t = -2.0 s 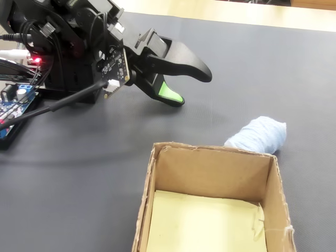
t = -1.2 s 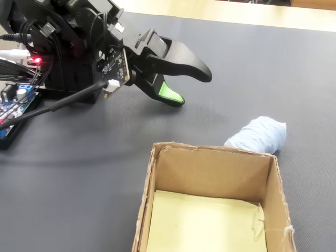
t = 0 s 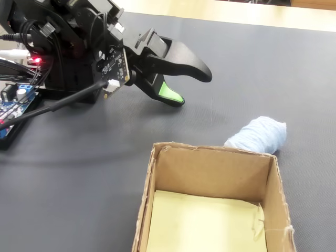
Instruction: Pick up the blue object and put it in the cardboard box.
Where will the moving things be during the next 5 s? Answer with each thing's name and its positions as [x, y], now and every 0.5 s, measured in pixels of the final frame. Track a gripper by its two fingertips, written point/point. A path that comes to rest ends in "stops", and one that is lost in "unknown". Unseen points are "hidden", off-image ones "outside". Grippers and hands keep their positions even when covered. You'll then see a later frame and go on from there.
light blue yarn spool: [256, 139] [256, 139] [256, 139] [256, 139] [256, 139] [256, 139] [256, 139] [256, 139] [256, 139] [258, 140] [271, 139]
gripper: [198, 92]/[178, 104] [198, 93]/[177, 104] [198, 93]/[177, 104] [198, 92]/[177, 104] [198, 92]/[178, 104] [199, 92]/[178, 104] [212, 83]/[191, 97] [248, 53]/[223, 71] [273, 91]/[240, 95] [267, 139]/[237, 133] [276, 149]/[258, 147]

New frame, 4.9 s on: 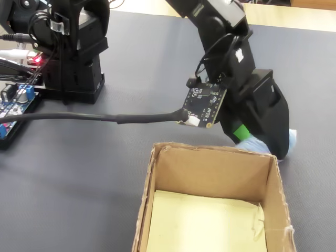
light blue yarn spool: [266, 147] [292, 106] [255, 118] [218, 131] [222, 202] [218, 215] stops
gripper: [269, 152]/[252, 148] [320, 91]/[298, 100] [276, 106]/[259, 117] [228, 141]/[215, 142] [245, 163]/[224, 164] [251, 135]/[227, 144] [260, 59]/[237, 84] [230, 63]/[211, 83] [207, 84]/[188, 99] [198, 94]/[178, 106] [198, 94]/[177, 106]

